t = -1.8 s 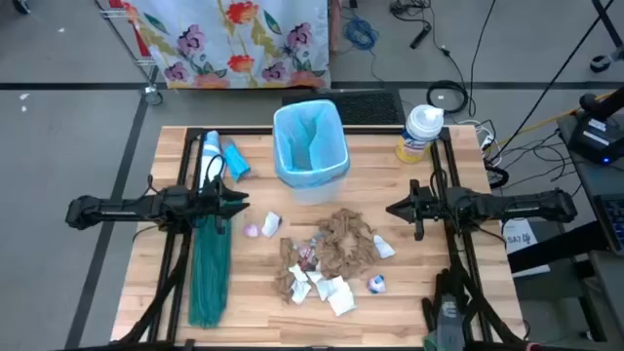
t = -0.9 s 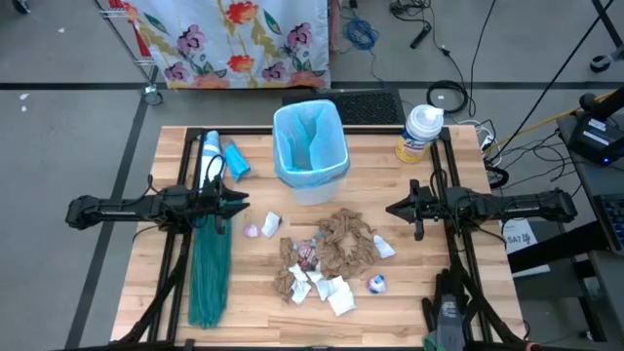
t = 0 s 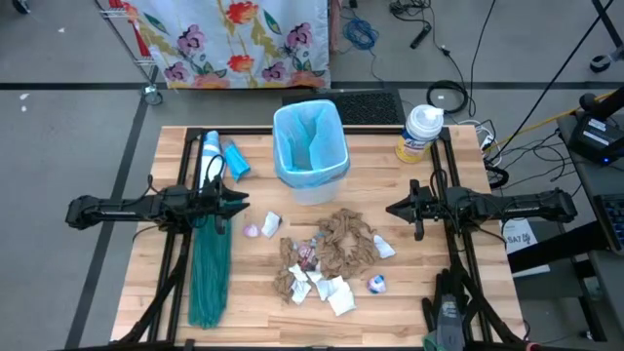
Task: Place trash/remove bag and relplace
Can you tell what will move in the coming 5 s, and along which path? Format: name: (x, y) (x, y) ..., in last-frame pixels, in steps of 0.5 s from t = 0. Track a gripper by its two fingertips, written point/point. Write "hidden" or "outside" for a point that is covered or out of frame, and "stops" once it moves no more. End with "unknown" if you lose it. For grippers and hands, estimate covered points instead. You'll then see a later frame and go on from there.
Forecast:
robot's left gripper: (250, 198)/(251, 207) (250, 198)/(251, 207) (250, 198)/(251, 207) (250, 198)/(251, 207) (250, 196)/(251, 204) (249, 193)/(251, 200) (247, 194)/(248, 200) (234, 185)/(237, 193) (248, 212)/(255, 217) (249, 227)/(256, 230) (252, 227)/(259, 229)

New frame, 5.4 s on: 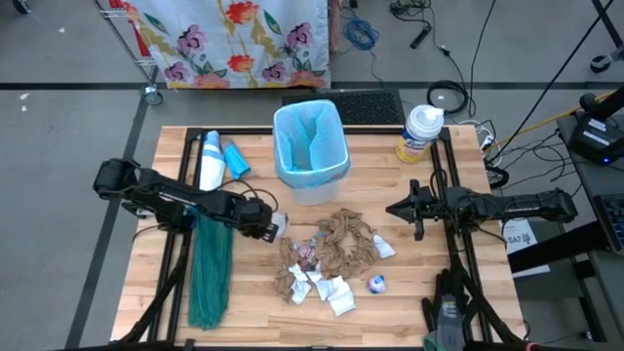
pink crumpled paper ball: hidden hidden (254, 157) (290, 142) (319, 135) (323, 144) stops
robot's left gripper: (262, 236)/(262, 236) (249, 223)/(249, 223) (252, 169)/(252, 169) (295, 136)/(295, 136) (313, 120)/(317, 126) (288, 110)/(291, 119) (252, 157)/(259, 165) (265, 223)/(273, 230) (280, 245)/(287, 247) (281, 247)/(287, 248) (295, 251)/(296, 252)

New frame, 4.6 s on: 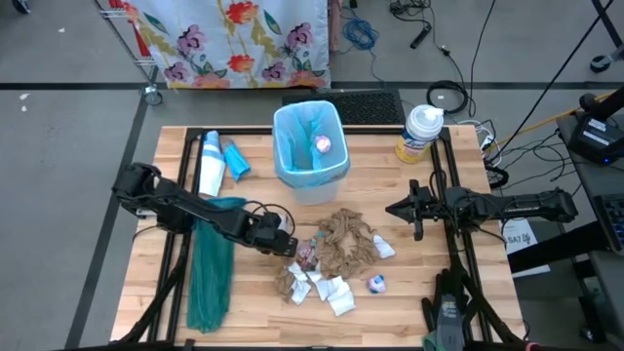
brown crumpled packing paper: (291, 253) (295, 245) (300, 238) (301, 206) (296, 139) (299, 138) (302, 155) stops
robot's left gripper: (280, 247)/(286, 249) (298, 251)/(298, 252) (305, 251)/(305, 251) (296, 198)/(296, 198) (284, 124)/(284, 124) (289, 109)/(295, 115) (259, 142)/(267, 149) (260, 209)/(268, 214) (269, 229)/(277, 234) (278, 220)/(285, 224) (281, 221)/(287, 226)

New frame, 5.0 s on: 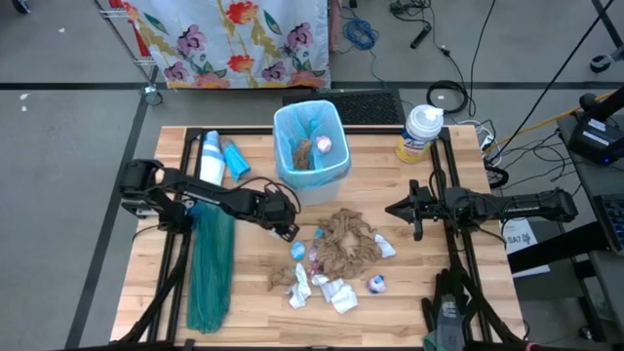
white crumpled paper: (278, 228) (281, 233) (284, 237) hidden (285, 243) (266, 185) (259, 139) (299, 136) (313, 142) (310, 152) (308, 162)
robot's left gripper: (281, 221)/(287, 226) (286, 229)/(292, 233) (288, 231)/(295, 236) (287, 237)/(293, 241) (281, 236)/(282, 236) (261, 210)/(261, 210) (268, 147)/(268, 147) (310, 133)/(310, 134) (309, 128)/(313, 134) (262, 167)/(266, 173) (258, 225)/(264, 230)

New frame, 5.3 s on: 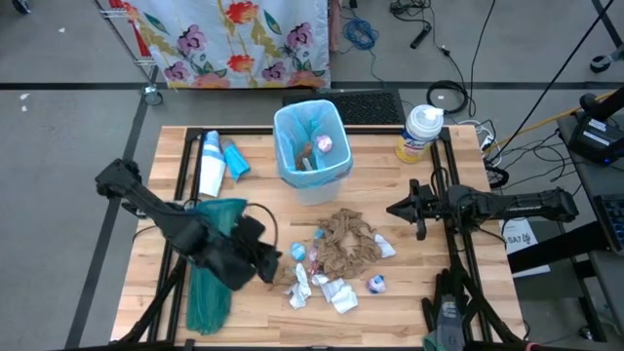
brown crumpled packing paper: (364, 243) (364, 243) (364, 243) (364, 242) (365, 242) (370, 238) hidden (358, 148) (325, 122) (310, 130) (308, 139)
white crumpled paper: (384, 247) (384, 247) (384, 247) (389, 244) (393, 241) stops
robot's left gripper: (277, 249)/(283, 254) (281, 236)/(286, 242) (264, 231)/(267, 238) (251, 232)/(253, 239) (248, 230)/(250, 237) (247, 235)/(249, 241) (247, 235)/(249, 241) (247, 235)/(249, 241) (247, 227)/(249, 233) (242, 212)/(245, 218) (241, 211)/(244, 217)
robot's right gripper: (386, 209)/(386, 209) (396, 198)/(396, 197) (375, 218)/(377, 213) (361, 240)/(366, 234) (363, 247)/(368, 242) (366, 243)/(366, 243) (372, 218)/(372, 218) (360, 148)/(360, 148) (318, 126)/(318, 126) (307, 129)/(311, 124) (351, 138)/(356, 132)

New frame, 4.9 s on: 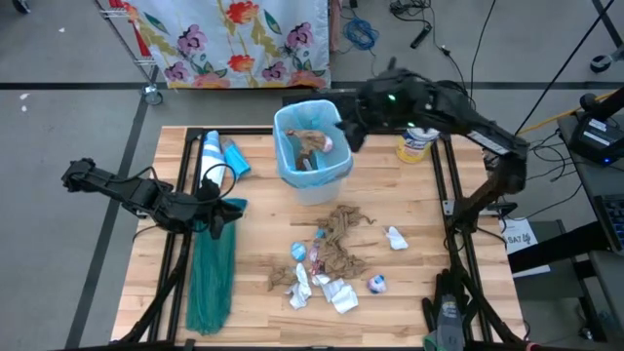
white crumpled paper: (396, 239) (396, 239) hidden (396, 239) hidden hidden (382, 170) (345, 132) (320, 126) (321, 140) (321, 142)
robot's right gripper: (338, 127)/(344, 120) (375, 193)/(382, 187) (397, 233)/(405, 229) (386, 234)/(393, 230) (386, 228)/(387, 227) (395, 215)/(395, 215) (384, 168)/(384, 168) (339, 131)/(339, 131) (317, 128)/(319, 126) (336, 124)/(340, 119) (369, 162)/(375, 158)

